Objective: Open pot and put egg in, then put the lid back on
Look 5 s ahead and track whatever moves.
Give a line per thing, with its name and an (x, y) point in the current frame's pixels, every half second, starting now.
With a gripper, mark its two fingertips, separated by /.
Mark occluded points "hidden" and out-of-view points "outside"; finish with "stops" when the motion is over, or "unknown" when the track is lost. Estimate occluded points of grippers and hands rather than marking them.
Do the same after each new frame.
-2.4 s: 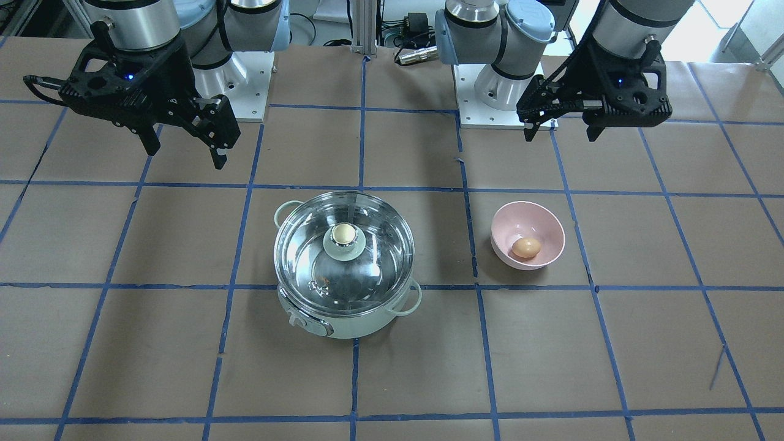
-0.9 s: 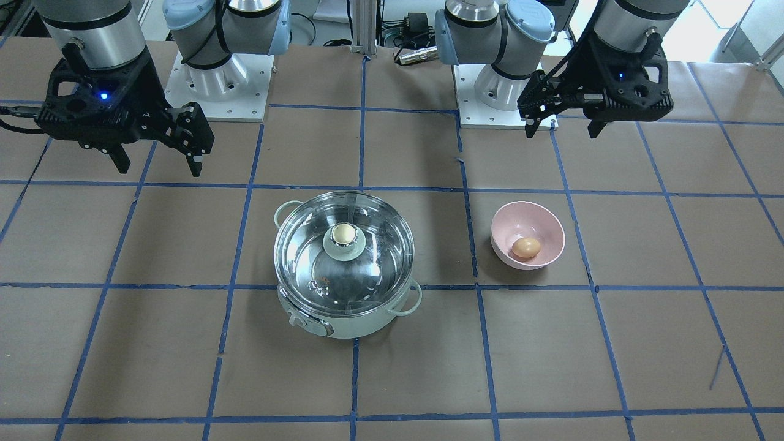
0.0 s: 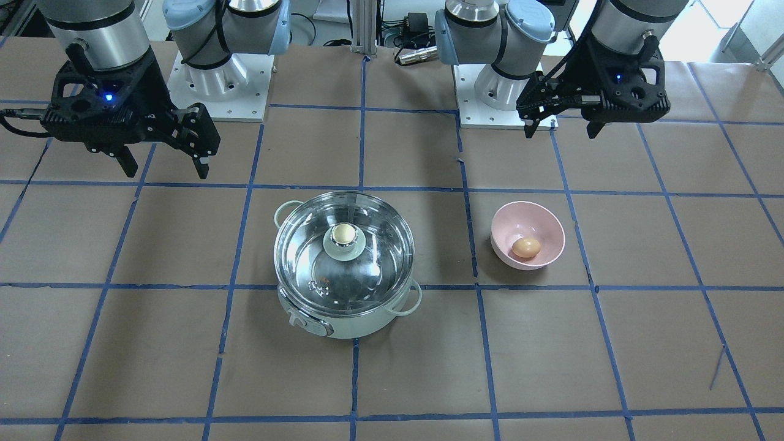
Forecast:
robot's left gripper: (586, 135)/(529, 135) (586, 135)/(529, 135) (586, 135)/(529, 135) (586, 135)/(528, 135) (581, 148)/(525, 147) (573, 178)/(520, 177) (563, 208)/(514, 206) (563, 217)/(516, 216) (566, 220)/(521, 220) (562, 224)/(519, 222) (555, 231)/(513, 226)
robot's right gripper: (201, 179)/(134, 176) (200, 178)/(133, 176) (200, 178)/(133, 176) (202, 178)/(135, 176) (202, 177)/(136, 175) (202, 177)/(136, 175) (201, 177)/(135, 175) (200, 172)/(133, 170) (201, 169)/(134, 167) (213, 168)/(149, 168) (221, 169)/(158, 170)

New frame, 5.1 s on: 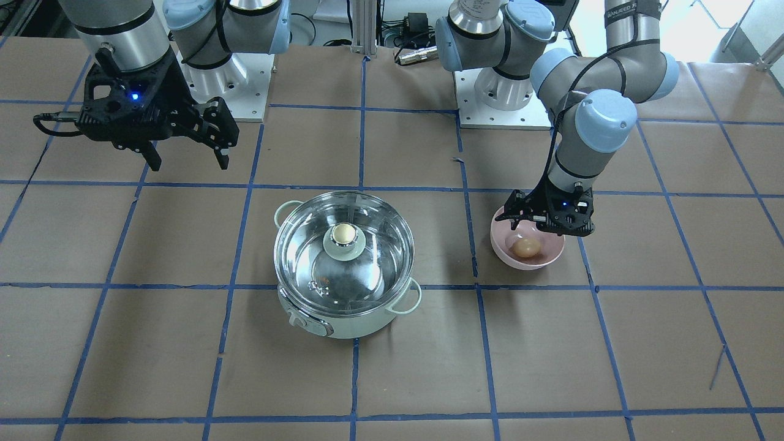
robot's left gripper: (555, 233)/(513, 228) (551, 242)/(511, 230) (547, 247)/(509, 229) (545, 250)/(510, 229) (543, 255)/(512, 227) (539, 259)/(512, 228) (539, 260)/(513, 228) (537, 260)/(515, 234) (536, 259)/(516, 235) stops
robot's right gripper: (222, 169)/(159, 170) (223, 170)/(161, 171) (224, 171)/(162, 172) (224, 171)/(162, 172) (224, 171)/(162, 172) (224, 171)/(162, 172) (224, 171)/(162, 172) (224, 171)/(162, 172) (254, 168)/(193, 167) (335, 187)/(278, 187) (367, 209)/(313, 210)

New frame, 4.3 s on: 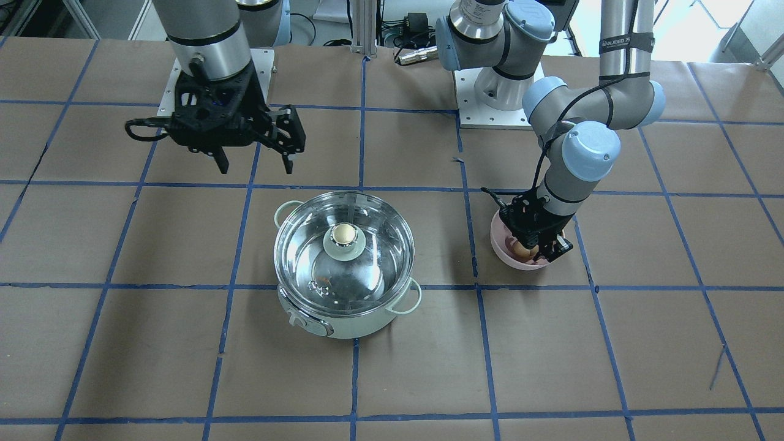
glass pot lid: (344, 251) (344, 251) (344, 251) (344, 251) (344, 251) (336, 252) (314, 252) (271, 247) (227, 243) (188, 239) (175, 237)
brown egg: (523, 249) (523, 248) (522, 248) (523, 247) (524, 247) (527, 244) (522, 243) (494, 248) (466, 253) (437, 257) (400, 259)
robot's left gripper: (535, 259)/(516, 235) (533, 257)/(517, 237) (532, 256)/(518, 239) (534, 257)/(519, 241) (535, 255)/(520, 239) (540, 252)/(523, 236) (549, 242)/(530, 226) (538, 240)/(514, 227) (505, 244)/(478, 236) (448, 253)/(420, 250) (403, 250)/(376, 249)
robot's right gripper: (288, 174)/(228, 174) (362, 201)/(307, 201) (370, 220)/(316, 221) (372, 237)/(321, 238) (361, 242)/(324, 242) (342, 244)/(313, 244) (320, 234)/(289, 232) (257, 228)/(223, 224) (221, 227)/(186, 223) (194, 227)/(158, 223) (169, 228)/(134, 225)

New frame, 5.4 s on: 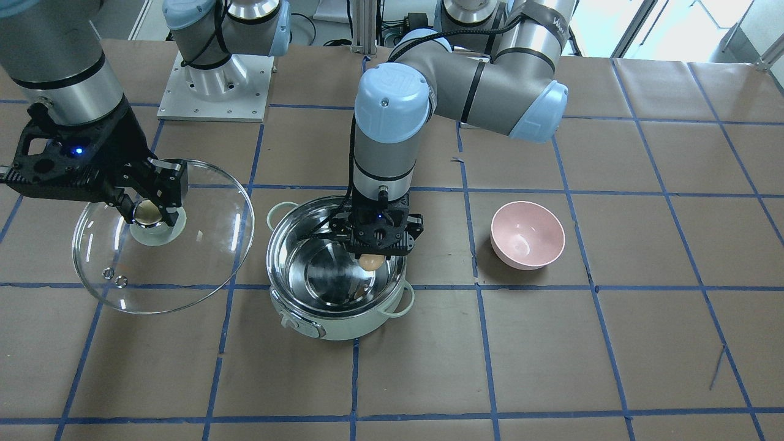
glass pot lid: (164, 236) (171, 235) (176, 234) (177, 234) (188, 231) (201, 228) (285, 226) (326, 234) (341, 243) (339, 249) (339, 251)
brown egg: (371, 260) (370, 264) (369, 267) (370, 266) (373, 272) (376, 280) stops
robot's left gripper: (385, 257)/(358, 255) (382, 262)/(356, 261) (382, 265)/(357, 264) (383, 264)/(358, 263) (406, 260)/(355, 259) (481, 240)/(425, 242) (553, 186)/(495, 188) (569, 151)/(510, 155) (573, 143)/(513, 147) (569, 139)/(510, 143) (568, 139)/(509, 143)
robot's right gripper: (170, 225)/(134, 222) (178, 221)/(143, 219) (181, 222)/(146, 220) (183, 222)/(148, 220) (183, 222)/(148, 220) (202, 218)/(168, 215) (292, 213)/(260, 210) (355, 220)/(326, 217) (351, 229)/(322, 227) (352, 239)/(324, 237) (353, 242)/(324, 240)

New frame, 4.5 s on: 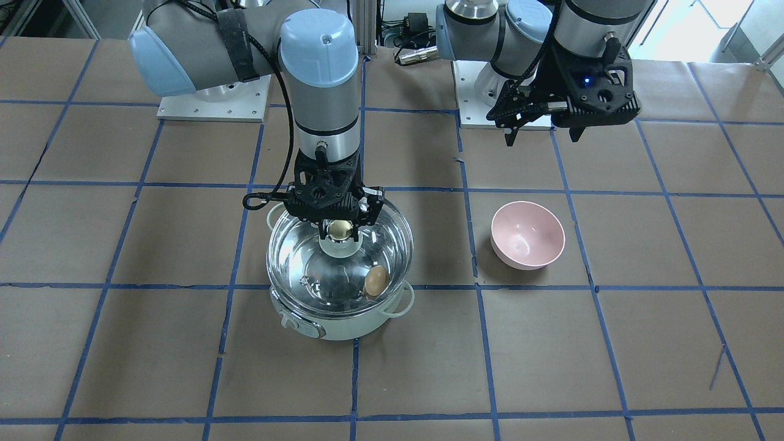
robot's right gripper: (353, 240)/(324, 238) (353, 242)/(324, 240) (353, 242)/(324, 240) (349, 243)/(320, 241) (348, 243)/(319, 241) (349, 243)/(320, 240) (350, 243)/(321, 240) (353, 243)/(317, 239) (353, 243)/(314, 239) (319, 243)/(275, 237) (274, 210)/(214, 199)

